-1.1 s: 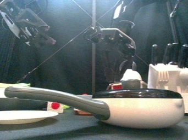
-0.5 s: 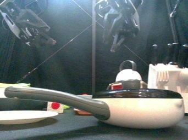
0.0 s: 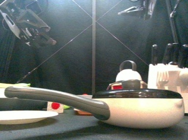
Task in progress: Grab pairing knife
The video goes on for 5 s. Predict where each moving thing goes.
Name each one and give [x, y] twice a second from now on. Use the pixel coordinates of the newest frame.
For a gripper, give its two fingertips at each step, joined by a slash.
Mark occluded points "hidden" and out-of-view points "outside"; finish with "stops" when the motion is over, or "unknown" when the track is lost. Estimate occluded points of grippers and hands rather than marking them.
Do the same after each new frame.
white knife block with utensils: [168, 86] [168, 86] [168, 86] [168, 86] [168, 86] [168, 86] [168, 86] [168, 86] [168, 86] [168, 86] [164, 85]
left gripper: [49, 29]/[56, 43] [49, 30]/[55, 44] [49, 30]/[55, 44] [49, 30]/[55, 44] [49, 31]/[55, 44] [48, 31]/[54, 45] [48, 32]/[54, 46] stops
right gripper: [122, 0]/[118, 13] [126, 16]/[129, 28] [134, 25]/[140, 34] [144, 28]/[151, 35] [155, 34]/[162, 39] [166, 42]/[173, 46] [177, 50]/[183, 52] [180, 54]/[187, 56] [176, 56]/[186, 57] [176, 57]/[184, 58] [179, 59]/[185, 59]

